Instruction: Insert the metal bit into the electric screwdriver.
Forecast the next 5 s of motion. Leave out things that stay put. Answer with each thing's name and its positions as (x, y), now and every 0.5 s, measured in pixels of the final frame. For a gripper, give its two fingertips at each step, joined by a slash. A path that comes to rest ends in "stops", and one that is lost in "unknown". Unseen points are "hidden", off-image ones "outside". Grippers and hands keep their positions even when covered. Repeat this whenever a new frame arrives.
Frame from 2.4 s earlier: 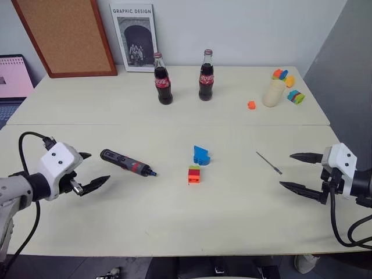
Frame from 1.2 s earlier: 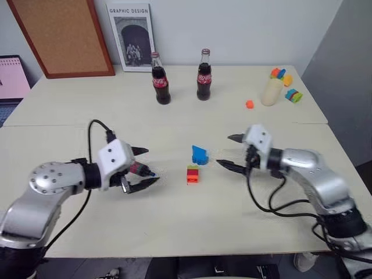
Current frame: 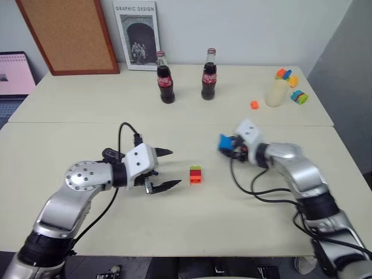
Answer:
blue toy block: (226, 143) (320, 153) (321, 157) stops
orange, red and green block stack: (194, 174) (194, 174) (194, 174) (194, 174) (194, 174) (194, 174) (244, 148) (283, 139) (289, 139) stops
left gripper: (173, 152)/(181, 180) (202, 147)/(209, 178) (196, 146)/(202, 176) (180, 150)/(185, 180) (171, 159)/(176, 189) (163, 168)/(166, 199) (188, 153)/(194, 184) (221, 143)/(227, 175) (210, 139)/(215, 169) (165, 152)/(159, 182) (146, 161)/(133, 187)
right gripper: (224, 139)/(218, 149) (316, 147)/(308, 155) (324, 144)/(310, 145) (299, 141)/(286, 147) (245, 152)/(237, 164) (191, 163)/(188, 181) (244, 140)/(238, 152) (282, 132)/(276, 140) (309, 128)/(287, 141) (263, 150)/(251, 175) (228, 166)/(221, 197)

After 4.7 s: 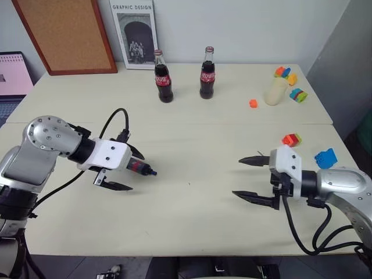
black electric screwdriver: (127, 163) (127, 163) (127, 163) (136, 160) (183, 149) (219, 131) (207, 140) (201, 143) (206, 145) stops
left gripper: (145, 159)/(133, 188) (147, 161)/(135, 186) (150, 160)/(141, 182) (156, 157)/(151, 172) (198, 137)/(201, 149) (226, 111)/(235, 121) (209, 120)/(219, 127) (199, 124)/(211, 132) (208, 125)/(219, 135) (211, 125)/(222, 134) (211, 126)/(222, 135)
right gripper: (238, 161)/(232, 191) (225, 168)/(218, 199) (226, 171)/(218, 202) (230, 169)/(222, 200) (252, 151)/(242, 183) (255, 126)/(240, 156) (248, 126)/(234, 156) (252, 131)/(239, 159) (276, 144)/(261, 162) (273, 150)/(263, 166) (271, 156)/(266, 161)

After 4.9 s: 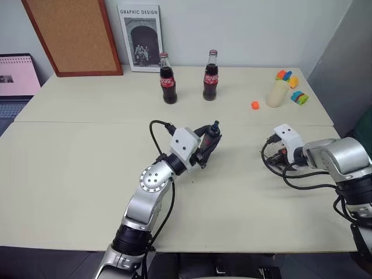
black electric screwdriver: (208, 144) (212, 145) (218, 147) (216, 154) (212, 150) (209, 146) stops
thin metal bit: (269, 162) (267, 150) (256, 121) (242, 96) (228, 98) (223, 96) (220, 92) (218, 93) (217, 98) (218, 102) (218, 102)
left gripper: (212, 126)/(222, 135) (215, 125)/(225, 136) (220, 127)/(230, 139) (217, 134)/(228, 146) (214, 130)/(224, 141) (210, 127)/(221, 136) stops
right gripper: (271, 156)/(266, 162) (266, 145)/(264, 147) (254, 117)/(253, 120) (240, 93)/(238, 96) (227, 94)/(224, 98) (222, 92)/(220, 95) (220, 88)/(217, 91) (217, 90)/(214, 92) (216, 94)/(214, 98) (217, 98)/(215, 102) (217, 98)/(214, 101)

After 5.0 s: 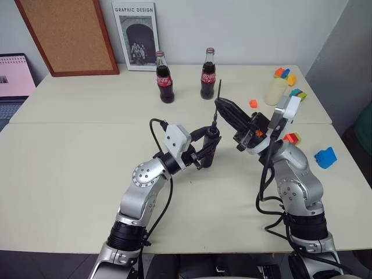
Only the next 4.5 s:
black electric screwdriver: (210, 146) (210, 146) (210, 147) (210, 147) (212, 147) (213, 148) (201, 129) (169, 134) (170, 138) (165, 137)
thin metal bit: (218, 102) (217, 105) (218, 107) (219, 108) (219, 108) (224, 109) (213, 87) (206, 135) (208, 145) (204, 145)
left gripper: (211, 127)/(221, 137) (212, 127)/(222, 137) (212, 128)/(222, 138) (212, 129)/(222, 139) (213, 130)/(223, 139) (214, 128)/(224, 139) (203, 110)/(213, 121) (180, 130)/(177, 142) (182, 133)/(178, 148) (173, 116)/(170, 139)
right gripper: (217, 98)/(214, 101) (216, 101)/(214, 104) (217, 103)/(215, 107) (218, 106)/(216, 109) (218, 108)/(216, 112) (224, 106)/(214, 123) (246, 113)/(234, 137) (260, 135)/(248, 164) (255, 145)/(246, 174) (259, 142)/(250, 172)

